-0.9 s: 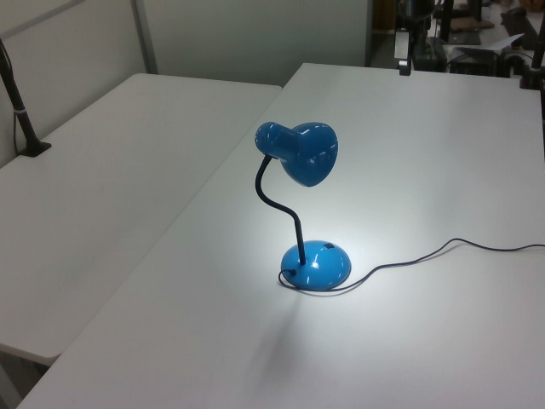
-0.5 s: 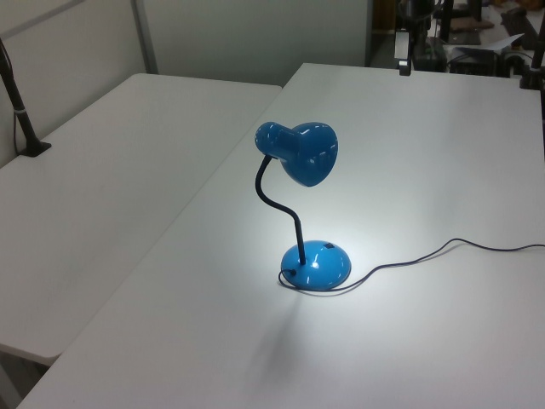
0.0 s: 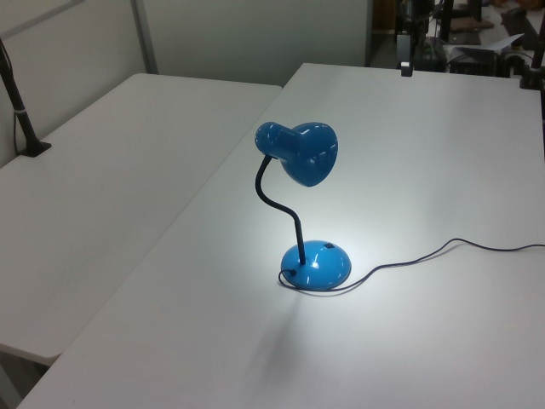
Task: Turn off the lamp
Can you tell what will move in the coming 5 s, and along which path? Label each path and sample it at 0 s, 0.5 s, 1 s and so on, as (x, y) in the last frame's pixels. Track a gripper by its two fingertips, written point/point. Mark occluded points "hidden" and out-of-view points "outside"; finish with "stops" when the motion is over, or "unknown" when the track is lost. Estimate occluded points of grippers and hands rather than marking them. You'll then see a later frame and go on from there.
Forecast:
gripper: (417, 58)/(406, 75) (411, 72)/(411, 73) (407, 92)/(407, 92) (387, 148)/(387, 148) (356, 190)/(356, 190) (340, 219)/(340, 219) (330, 232)/(330, 232) (330, 243)/(330, 244) (331, 245)/(331, 245) (331, 243)/(331, 244) (335, 243)/(335, 243)

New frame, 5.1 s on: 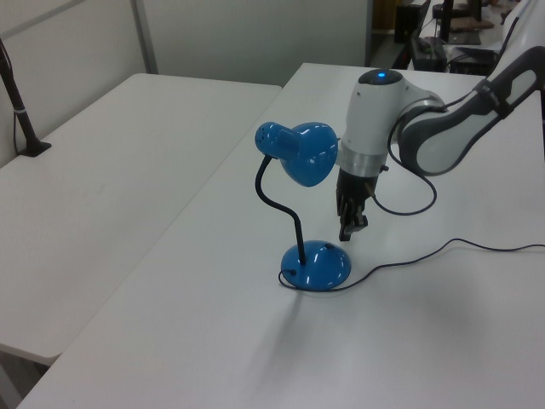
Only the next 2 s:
gripper: (342, 241)/(342, 241) (364, 186)/(364, 187) (384, 127)/(384, 127) (407, 73)/(402, 80) (414, 59)/(400, 77)

